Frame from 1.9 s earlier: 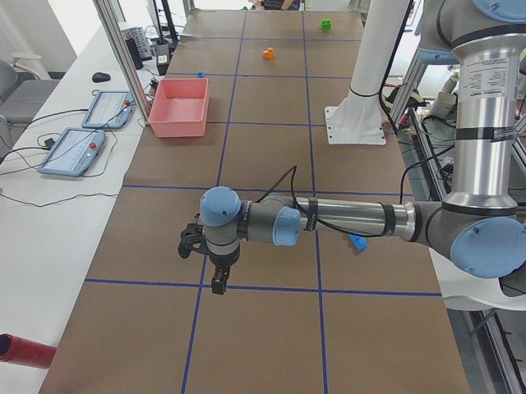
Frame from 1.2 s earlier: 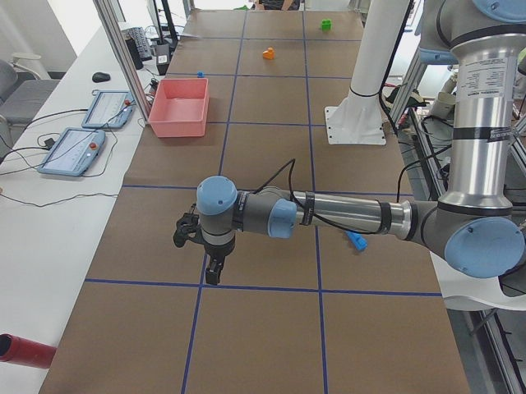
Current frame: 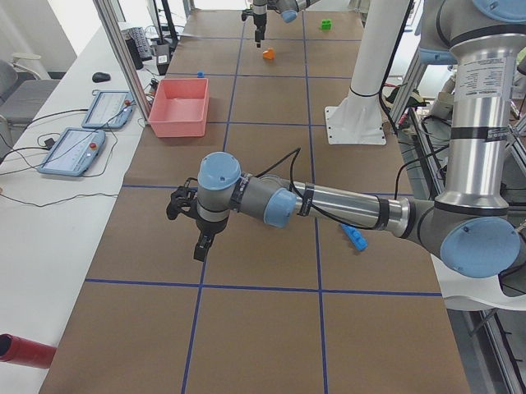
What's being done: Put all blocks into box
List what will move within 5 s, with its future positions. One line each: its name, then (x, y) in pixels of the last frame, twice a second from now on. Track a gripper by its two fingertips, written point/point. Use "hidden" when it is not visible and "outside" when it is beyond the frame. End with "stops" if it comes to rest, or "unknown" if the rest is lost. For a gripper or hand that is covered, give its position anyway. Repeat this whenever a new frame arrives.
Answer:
orange block: (268, 54) (268, 54) (268, 54) (267, 52) (255, 46) (239, 39) (222, 31) (210, 38) (201, 51) (197, 77) (193, 103)
purple block: hidden hidden (268, 215) (268, 215) (268, 215) (268, 215) (268, 215) (268, 215) (265, 208) (256, 189) (248, 169)
robot's left gripper: (202, 257)/(214, 231) (200, 253)/(213, 227) (200, 252)/(212, 226) (200, 247)/(212, 221) (211, 221)/(219, 196) (238, 211)/(244, 191) (255, 222)/(261, 204) (262, 224)/(267, 206) (268, 224)/(271, 214) (279, 210)/(281, 203) (252, 177)/(254, 169)
robot's right gripper: (260, 49)/(264, 42) (264, 61)/(268, 52) (267, 61)/(271, 53) (269, 59)/(270, 56) (261, 52)/(263, 49) (243, 44)/(244, 42) (222, 37)/(224, 35) (209, 41)/(211, 39) (198, 54)/(199, 51) (183, 73)/(184, 70) (181, 87)/(184, 80)

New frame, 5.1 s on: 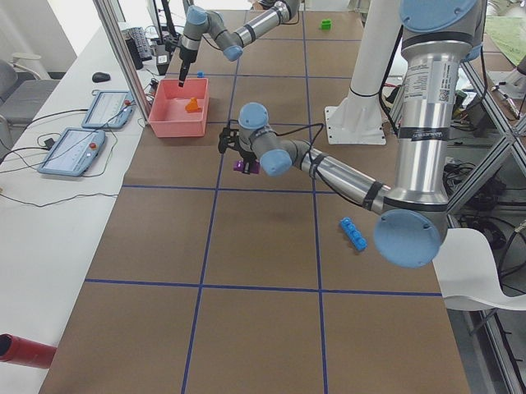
purple block: (247, 167) (209, 111) (175, 84) (167, 85) (170, 90) (175, 101) (181, 114) stops
small blue block: (200, 75) hidden hidden hidden hidden hidden hidden hidden (180, 78) (179, 83) (176, 93)
robot's left gripper: (247, 170)/(249, 162) (210, 111)/(211, 103) (176, 87)/(177, 80) (169, 90)/(170, 84) (174, 97)/(175, 91) (175, 99)/(175, 92) (174, 97)/(173, 80) (180, 96)/(180, 80) (217, 138)/(221, 122) (257, 177)/(264, 160) (289, 201)/(298, 184)
robot's right gripper: (182, 87)/(184, 80) (193, 73)/(194, 63) (203, 61)/(201, 51) (203, 72)/(201, 62) (203, 83)/(202, 72) (205, 84)/(204, 77) (196, 75)/(196, 71) (184, 71)/(185, 68) (183, 81)/(184, 78) (182, 90)/(184, 85) (179, 89)/(183, 80)

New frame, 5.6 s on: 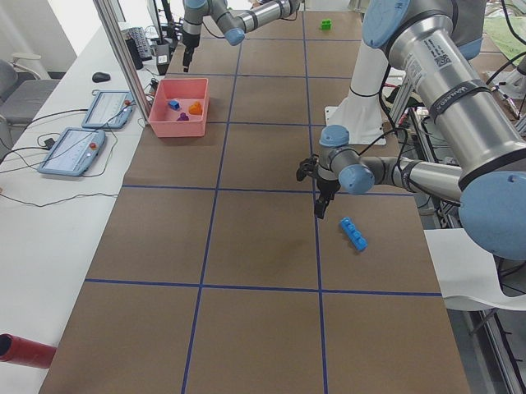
long blue block: (353, 234) (353, 234) (353, 234) (353, 234) (353, 234) (354, 226) (355, 216) (349, 202) (318, 173) (272, 136) (243, 114)
robot's left gripper: (321, 218)/(331, 201) (335, 226)/(344, 209) (344, 233)/(352, 217) (349, 235)/(358, 219) (349, 239)/(357, 224) (350, 235)/(355, 227) (352, 221)/(355, 215) (350, 206)/(351, 198) (319, 179)/(320, 171) (268, 138)/(269, 130) (240, 117)/(240, 109)
robot's right gripper: (188, 73)/(191, 63) (213, 57)/(214, 47) (228, 46)/(227, 35) (231, 40)/(229, 30) (231, 39)/(230, 28) (236, 33)/(234, 23) (249, 20)/(245, 11) (271, 18)/(266, 11) (294, 22)/(289, 16) (311, 24)/(306, 19) (317, 27)/(313, 22)

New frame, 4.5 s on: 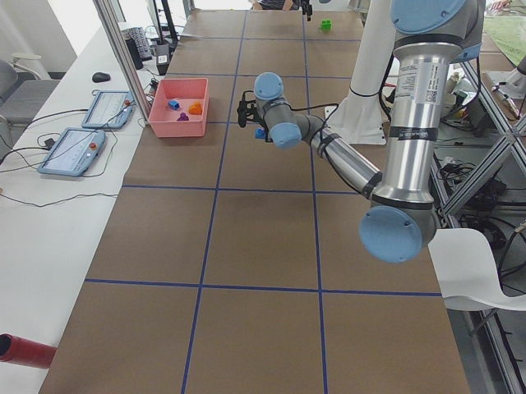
long blue block: (270, 135) (243, 114) (223, 99) (205, 85) (196, 82) (187, 81) (187, 94) (187, 107) (187, 116) stops
green block: (325, 25) (325, 25) (325, 25) (325, 25) (323, 24) (319, 22) (292, 15) (266, 7) (241, 10) (221, 34) (200, 58)
robot's left gripper: (267, 137)/(268, 129) (240, 117)/(240, 109) (223, 102)/(223, 94) (204, 89)/(204, 82) (197, 84)/(197, 77) (187, 85)/(186, 78) (186, 91)/(185, 76) (192, 93)/(190, 75) (194, 109)/(194, 92) (196, 144)/(199, 126) (199, 172)/(205, 154)
robot's right gripper: (311, 24)/(306, 19) (317, 27)/(313, 22) (323, 28)/(319, 23) (327, 29)/(323, 25) (324, 29)/(323, 28) (320, 28)/(318, 27) (307, 22)/(305, 21) (273, 8)/(272, 7) (234, 9)/(234, 7) (204, 42)/(205, 39) (184, 68)/(185, 64)

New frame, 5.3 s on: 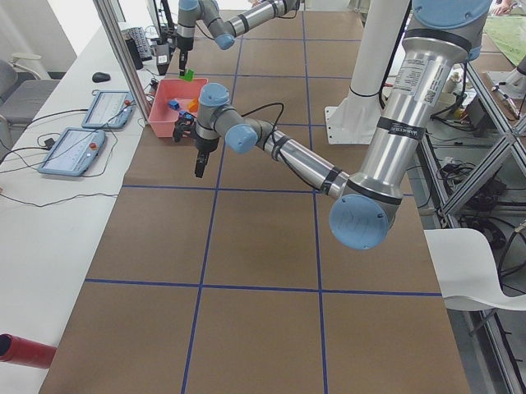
green block: (187, 75) (189, 90) (191, 99) stops
robot's left gripper: (199, 177)/(205, 159) (200, 193)/(208, 175) (196, 216)/(207, 195) (202, 253)/(218, 230) (224, 280)/(238, 256) (233, 286)/(246, 261) (239, 287)/(249, 259) (235, 283)/(244, 256) (233, 282)/(242, 255) (231, 282)/(241, 254) (225, 281)/(235, 253)
robot's right gripper: (183, 77)/(184, 73) (182, 69)/(183, 61) (198, 40)/(197, 31) (229, 21)/(226, 13) (251, 22)/(249, 14) (262, 18)/(261, 11) (270, 11)/(269, 5) (277, 7)/(276, 2) (274, 4)/outside (269, 2)/outside (267, 5)/outside

